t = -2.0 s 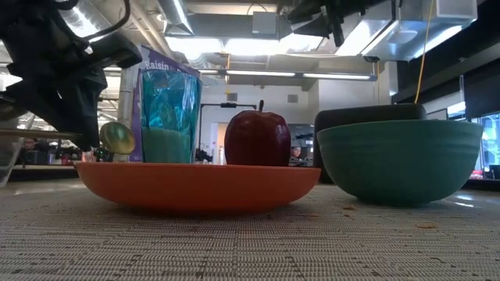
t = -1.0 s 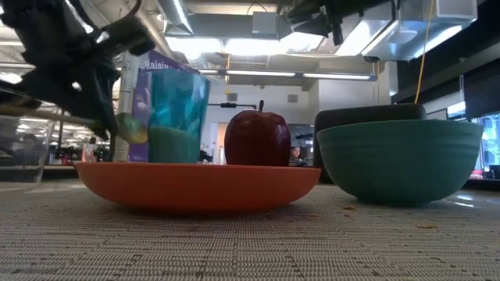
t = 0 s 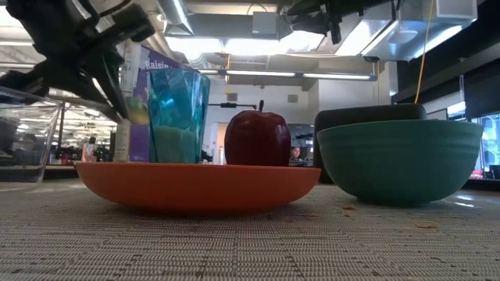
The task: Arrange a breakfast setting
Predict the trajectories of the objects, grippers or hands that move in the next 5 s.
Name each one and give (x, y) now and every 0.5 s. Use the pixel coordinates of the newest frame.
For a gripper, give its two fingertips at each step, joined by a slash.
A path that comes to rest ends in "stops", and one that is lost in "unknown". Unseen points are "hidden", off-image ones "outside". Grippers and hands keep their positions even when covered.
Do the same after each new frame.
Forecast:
gold spoon: (82, 103) (64, 155) (66, 172) (62, 191) stops
clear plastic container: (23, 140) (9, 134) (8, 138) (12, 143) stops
robot's left gripper: (122, 119)/(126, 116) (92, 162)/(96, 160) (99, 159)/(109, 154) (87, 129)/(106, 118) (105, 71)/(119, 61) (165, 19)/(172, 8) outside outside outside (140, 12)/(140, 12) (119, 39)/(119, 39)
robot's right gripper: (287, 15)/(293, 28) (288, 16)/(293, 28) (288, 16)/(294, 29) (288, 16)/(294, 29) (288, 16)/(293, 29) (301, 65)/(309, 75) (319, 37)/(325, 51) outside outside outside (411, 13)/(411, 13)

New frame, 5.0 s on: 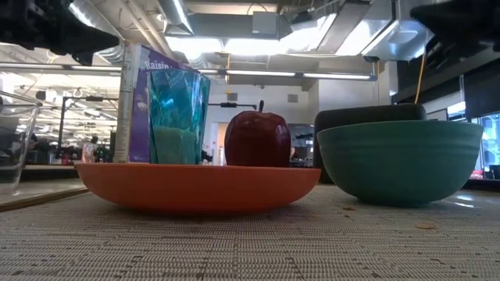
robot's left gripper: (119, 39)/(119, 39) (119, 52)/(119, 52) (118, 57)/(118, 57) stops
robot's right gripper: (411, 13)/(411, 13) (401, 48)/(401, 48) (402, 55)/(402, 55) (397, 64)/(397, 64) stops

